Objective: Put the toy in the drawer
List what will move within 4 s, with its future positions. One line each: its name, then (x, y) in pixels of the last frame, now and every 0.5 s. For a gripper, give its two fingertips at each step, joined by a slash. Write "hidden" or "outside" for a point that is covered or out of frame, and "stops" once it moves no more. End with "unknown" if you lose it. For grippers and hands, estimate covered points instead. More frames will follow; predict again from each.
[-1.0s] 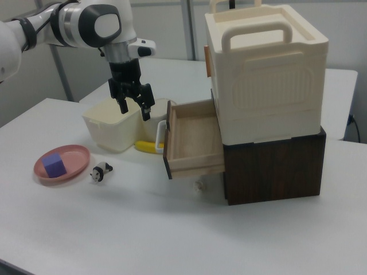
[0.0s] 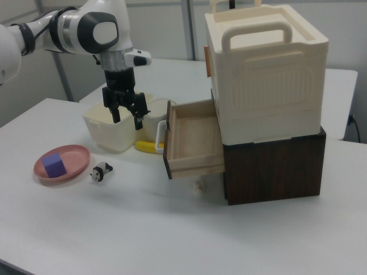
panda toy: (101, 171) (101, 171) (101, 171) (102, 170) (114, 145) (135, 103) (159, 101) (175, 116) (182, 143)
gripper: (139, 129)/(119, 123) (117, 145)/(95, 141) (110, 166)/(89, 164) (110, 180)/(95, 178) (115, 161)/(106, 160) (140, 115)/(130, 111) (168, 110)/(159, 108) (182, 112)/(170, 112) (167, 115)/(147, 111)

